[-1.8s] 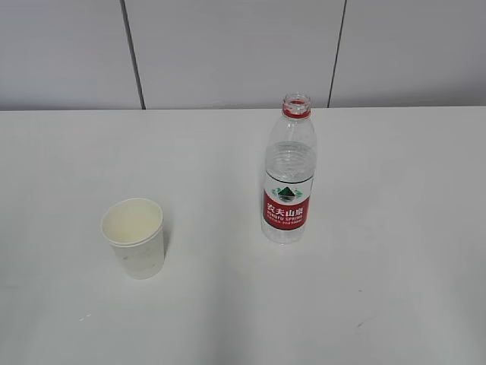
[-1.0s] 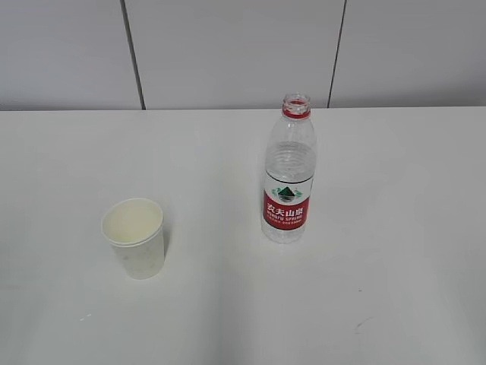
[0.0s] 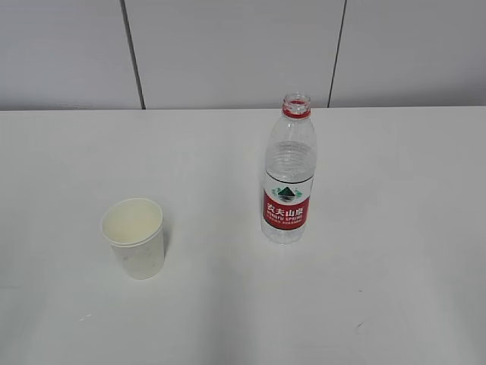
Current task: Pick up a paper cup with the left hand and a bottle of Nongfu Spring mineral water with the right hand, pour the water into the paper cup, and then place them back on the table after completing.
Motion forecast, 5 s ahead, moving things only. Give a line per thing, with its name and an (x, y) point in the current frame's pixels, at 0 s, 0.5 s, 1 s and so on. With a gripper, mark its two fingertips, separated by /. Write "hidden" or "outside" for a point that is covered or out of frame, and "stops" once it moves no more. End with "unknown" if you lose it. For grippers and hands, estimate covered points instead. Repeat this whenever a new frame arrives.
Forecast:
robot's left gripper: outside outside outside outside outside outside outside/(8, 144) outside/(32, 184) (29, 224)/(66, 237) (80, 271)/(107, 291) (121, 242)/(144, 262)
robot's right gripper: outside outside outside outside outside outside (454, 185)/outside (384, 204)/(426, 186) (353, 226)/(389, 206) (345, 235)/(379, 215) (342, 230)/(377, 210)

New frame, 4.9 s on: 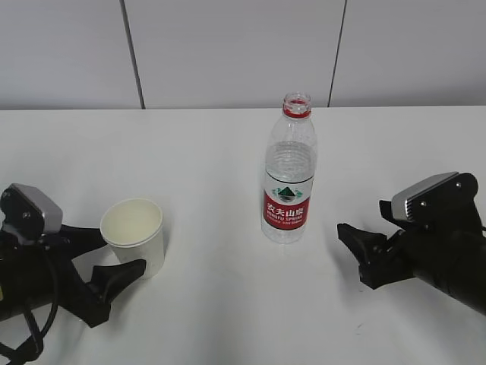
white paper cup: (135, 237) (135, 236) (136, 236) (136, 236) (136, 236) (136, 236) (136, 236) (136, 236) (142, 210) (150, 193) (161, 191)
clear water bottle with red label: (289, 172) (289, 172) (289, 172) (289, 170) (285, 165) (280, 160) (281, 158) (282, 156) (272, 143) (252, 129) (239, 121)
robot's left gripper: (115, 244)/(138, 264) (130, 242)/(151, 260) (136, 241)/(152, 257) (136, 241)/(152, 257) (136, 241)/(152, 257) (136, 241)/(152, 257) (136, 241)/(152, 256) (136, 241)/(152, 256) (145, 208)/(160, 222) (148, 208)/(163, 219) (157, 197)/(171, 207)
robot's right gripper: (343, 230)/(378, 210) (339, 231)/(372, 210) (337, 220)/(371, 199) (295, 229)/(322, 209) (269, 213)/(294, 191) (265, 202)/(291, 180) (262, 194)/(291, 171) (266, 189)/(286, 173) (261, 175)/(279, 158) (247, 154)/(262, 132) (242, 141)/(249, 114)

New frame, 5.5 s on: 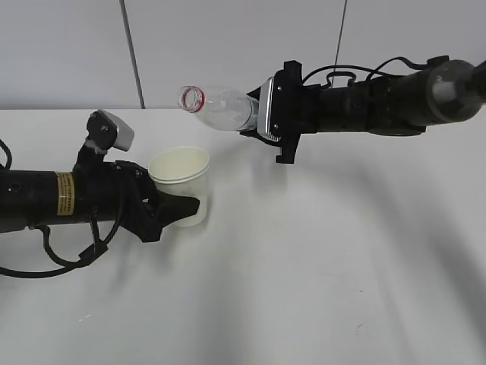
white paper cup: (181, 186) (180, 183) (180, 181) (179, 182) (179, 182) (179, 183) (179, 183) (179, 183) (179, 179) (179, 171) (171, 162)
clear water bottle with red label: (235, 111) (232, 102) (227, 97) (229, 90) (230, 87) (230, 88) (230, 88) (231, 88) (229, 85) (227, 78) (236, 70)
robot's left gripper: (180, 191)/(193, 204) (178, 187)/(191, 200) (179, 185)/(192, 198) (177, 187)/(190, 200) (177, 187)/(190, 200) (177, 187)/(190, 200) (177, 187)/(190, 200) (177, 187)/(190, 200) (177, 187)/(191, 200) (177, 174)/(191, 187) (168, 166)/(183, 177)
robot's right gripper: (245, 128)/(247, 100) (245, 114)/(243, 85) (243, 106)/(238, 77) (242, 93)/(236, 65) (245, 88)/(237, 60) (247, 88)/(238, 60) (247, 87)/(238, 60) (248, 87)/(238, 60) (248, 87)/(238, 60) (244, 88)/(242, 59) (232, 99)/(240, 76)

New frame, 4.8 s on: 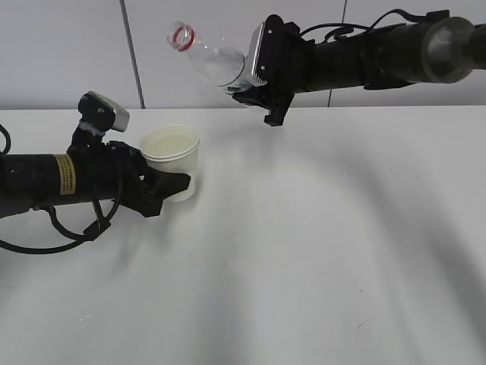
white paper cup: (172, 163) (170, 161) (178, 179) (182, 193) (185, 198) stops
clear water bottle with red label: (226, 66) (247, 73) (257, 95) (270, 107) (270, 125) (269, 127) (267, 130) stops
robot's left gripper: (171, 167)/(186, 179) (169, 165)/(184, 177) (179, 183)/(192, 197) (182, 196)/(194, 211) (185, 201)/(197, 215) (185, 201)/(197, 215) (183, 209)/(199, 232) (155, 206)/(167, 230) (110, 184)/(131, 198) (67, 156)/(97, 163) (27, 163)/(62, 170)
robot's right gripper: (239, 95)/(244, 68) (242, 105)/(249, 88) (249, 133)/(258, 118) (258, 141)/(271, 129) (258, 156)/(270, 142) (257, 161)/(269, 147) (253, 163)/(271, 141) (275, 173)/(289, 150) (322, 144)/(342, 127) (369, 122)/(399, 109) (427, 112)/(461, 100)

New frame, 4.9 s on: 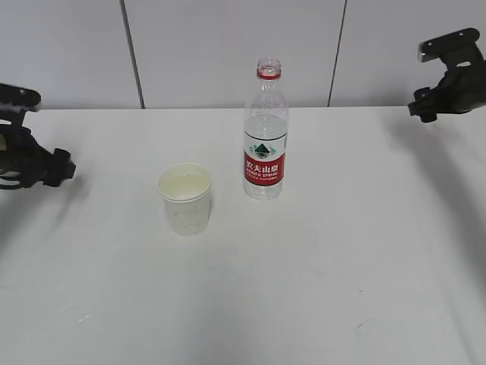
robot's left gripper: (33, 157)/(67, 165) (13, 164)/(49, 169) (14, 142)/(49, 142) outside/(3, 122) outside outside stops
robot's right gripper: (419, 110)/(452, 98) (430, 134)/(466, 128) (431, 86)/(468, 81) (475, 71)/outside outside outside stops

